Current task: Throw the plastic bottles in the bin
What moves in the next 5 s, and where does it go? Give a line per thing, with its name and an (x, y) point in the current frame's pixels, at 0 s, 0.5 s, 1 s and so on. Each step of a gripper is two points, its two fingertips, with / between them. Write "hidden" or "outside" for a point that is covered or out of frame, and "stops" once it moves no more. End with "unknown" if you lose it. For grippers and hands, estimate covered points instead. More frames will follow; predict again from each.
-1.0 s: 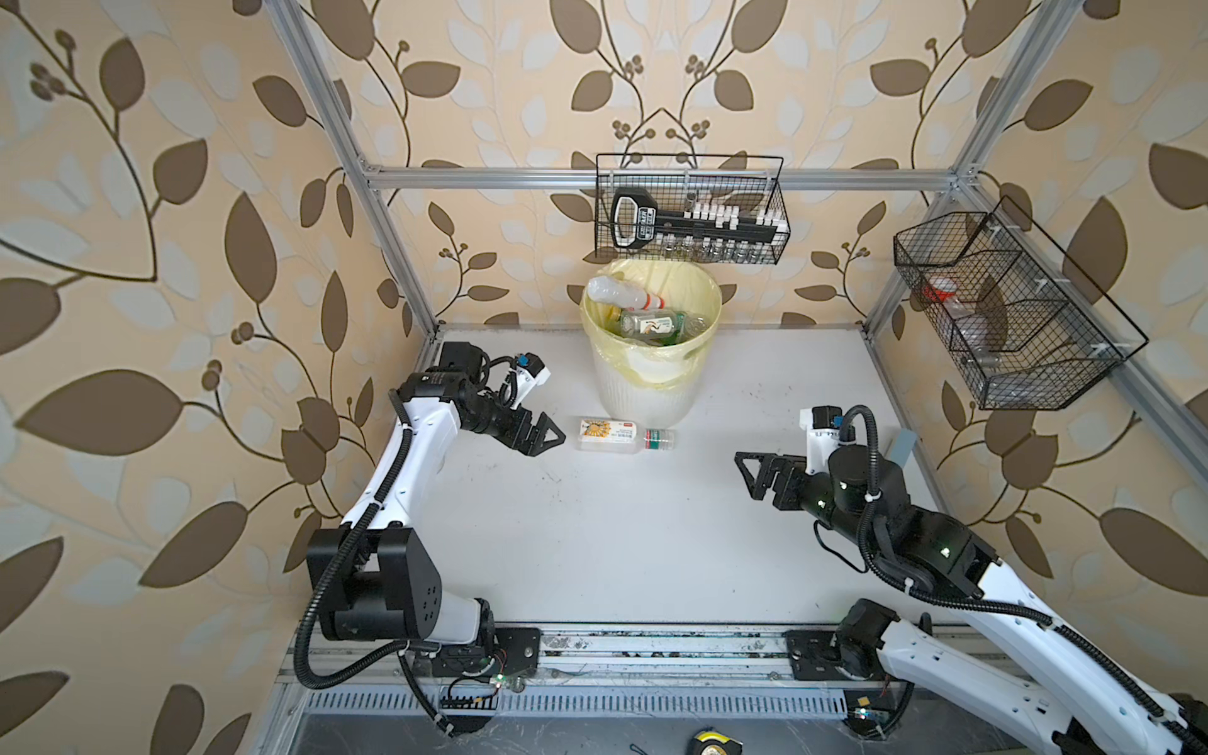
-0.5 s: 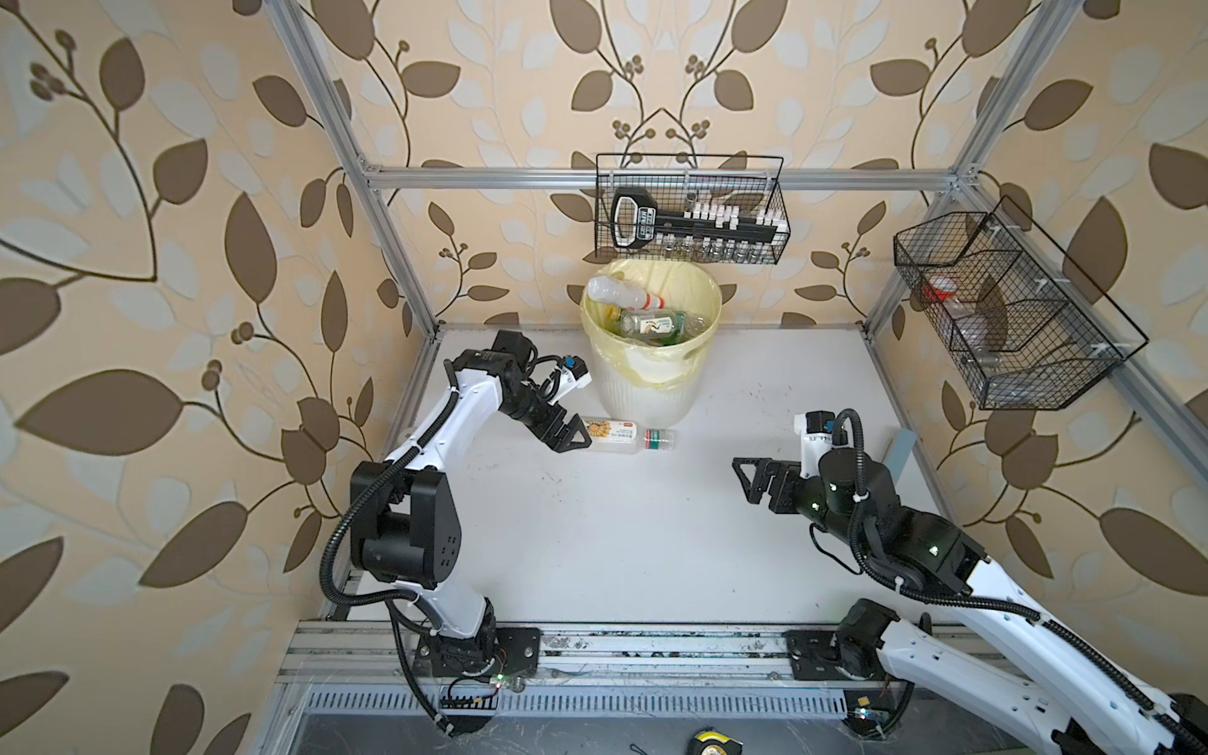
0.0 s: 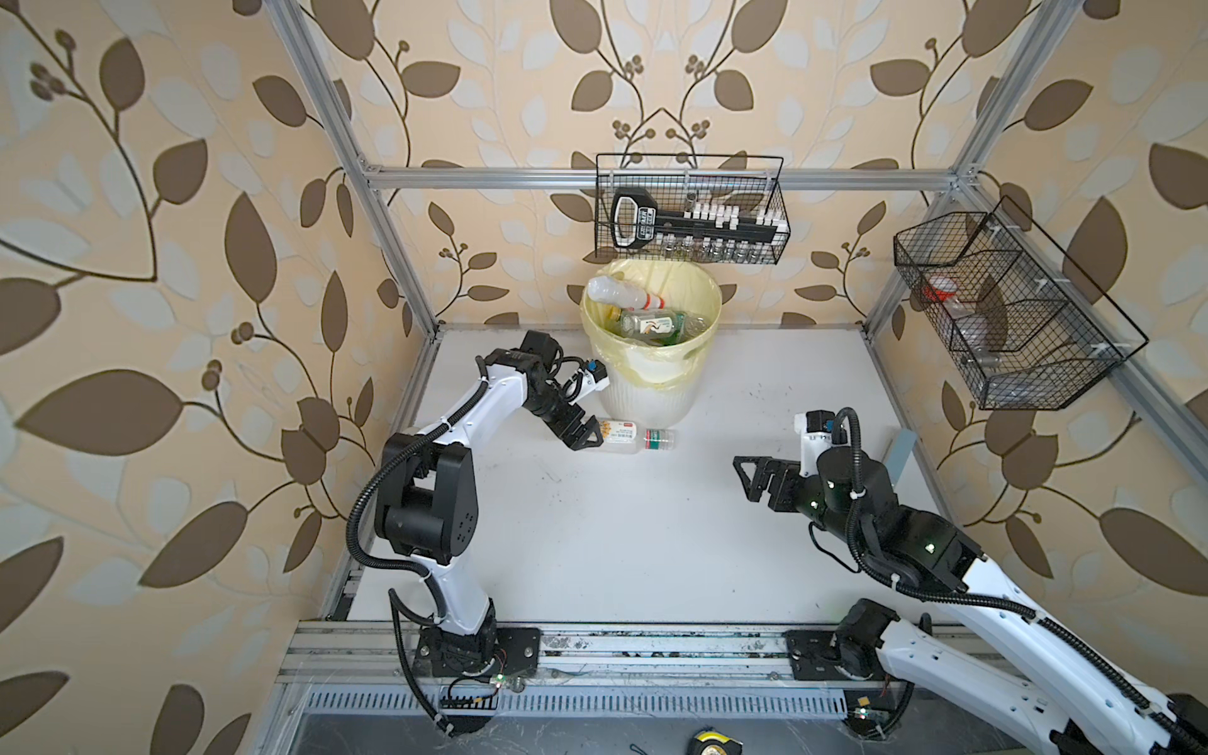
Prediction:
clear bottle with orange and white label: (623, 436) (623, 436) (624, 436) (625, 437) (626, 438) (627, 440) (621, 423) (610, 428) (600, 396) (612, 362) (651, 320)
robot's left gripper: (575, 416)/(600, 442) (582, 415)/(605, 445) (586, 418)/(608, 449) (588, 426)/(610, 456) (593, 452)/(609, 476) (592, 456)/(605, 475) (582, 439)/(597, 462) (571, 446)/(588, 470) (563, 420)/(584, 442) (555, 409)/(579, 429) (592, 284)/(636, 300)
robot's right gripper: (736, 461)/(781, 465) (742, 459)/(787, 465) (738, 456)/(783, 463) (732, 451)/(777, 458) (730, 447)/(774, 455) (736, 456)/(779, 464) (739, 468)/(781, 478) (746, 480)/(788, 494) stops

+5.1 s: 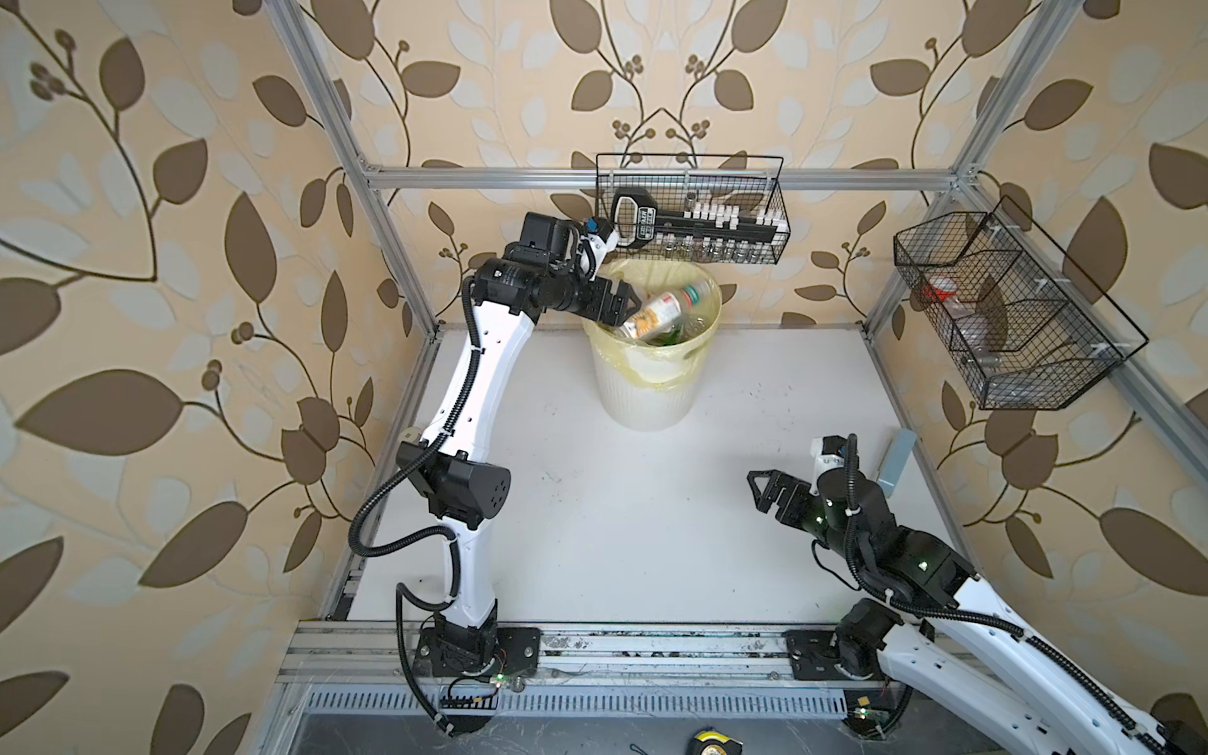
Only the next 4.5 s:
robot's left gripper: (598, 290)/(640, 304) (540, 289)/(595, 312) (532, 392)/(579, 414) (494, 419)/(542, 430) (492, 444)/(536, 444) stops
robot's right gripper: (750, 476)/(792, 492) (748, 474)/(790, 490) (759, 466)/(806, 484) (787, 450)/(840, 468) (802, 448)/(860, 465) (833, 457)/(889, 481) (859, 451)/(910, 485) (841, 444)/(892, 471) (800, 441)/(852, 450) (799, 435)/(850, 443)

